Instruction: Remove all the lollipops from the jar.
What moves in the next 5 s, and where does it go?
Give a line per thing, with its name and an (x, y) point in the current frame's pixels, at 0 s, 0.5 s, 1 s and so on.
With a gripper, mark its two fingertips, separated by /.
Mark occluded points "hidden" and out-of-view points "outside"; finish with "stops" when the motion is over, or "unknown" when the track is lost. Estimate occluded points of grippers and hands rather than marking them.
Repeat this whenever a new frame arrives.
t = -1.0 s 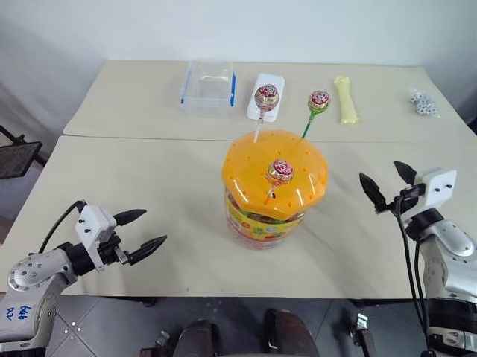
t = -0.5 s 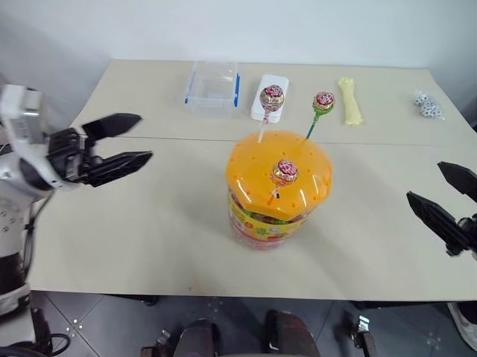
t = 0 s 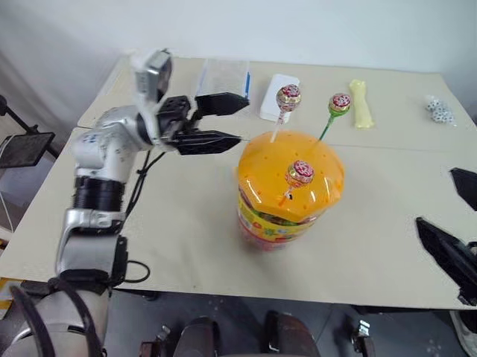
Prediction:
lollipop with white stick: (285, 109) (279, 108) (281, 75) (164, 86) (106, 225) (106, 235) hidden hidden hidden hidden (107, 237)
lollipop with orange stick: (297, 179) (291, 178) (285, 173) (282, 177) (290, 176) (292, 176) (287, 174) (289, 174) (289, 172) (227, 165) (137, 190)
lollipop with green stick: (336, 112) (330, 111) (332, 109) (329, 110) (333, 111) (334, 111) (328, 110) (331, 110) (344, 115) stops
left gripper: (250, 102)/(242, 139) (277, 109)/(281, 130) (291, 88)/(293, 92) (174, 98)/(176, 101) (109, 227)/(109, 230) (119, 165)/(127, 185) (244, 154)/(224, 201) (290, 164)/(274, 212) (294, 185)/(289, 200) (234, 182)/(232, 186) (142, 200)/(142, 202)
right gripper: (450, 170)/(417, 218) (447, 185)/(411, 240) (436, 177)/(399, 237) (395, 173)/(376, 243) (365, 217)/(369, 284) (391, 194)/(386, 252) (405, 200)/(390, 265) (404, 203)/(383, 273) (406, 197)/(386, 268) (394, 195)/(382, 267) (376, 202)/(373, 269)

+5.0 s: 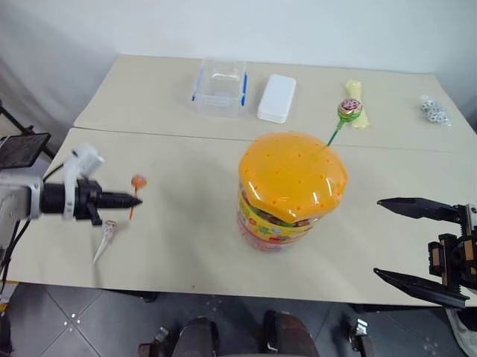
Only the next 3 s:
lollipop with orange stick: (137, 190) (137, 223) (162, 220) (163, 219) (164, 216) (165, 213) (163, 209)
lollipop with green stick: (347, 118) (346, 118) (342, 117) (342, 117) (387, 139) (432, 161) (452, 195)
left gripper: (142, 200)/(142, 202) (140, 232)/(140, 235) (148, 155)/(152, 181) (205, 142)/(206, 180) (209, 165)/(206, 207) (213, 187)/(205, 234) (217, 197)/(207, 245)
right gripper: (376, 202)/(373, 269) (367, 210)/(368, 268) (389, 147)/(374, 179) (346, 120)/(326, 140) (384, 146)/(372, 158) (422, 171)/(418, 176) (441, 205)/(441, 207)

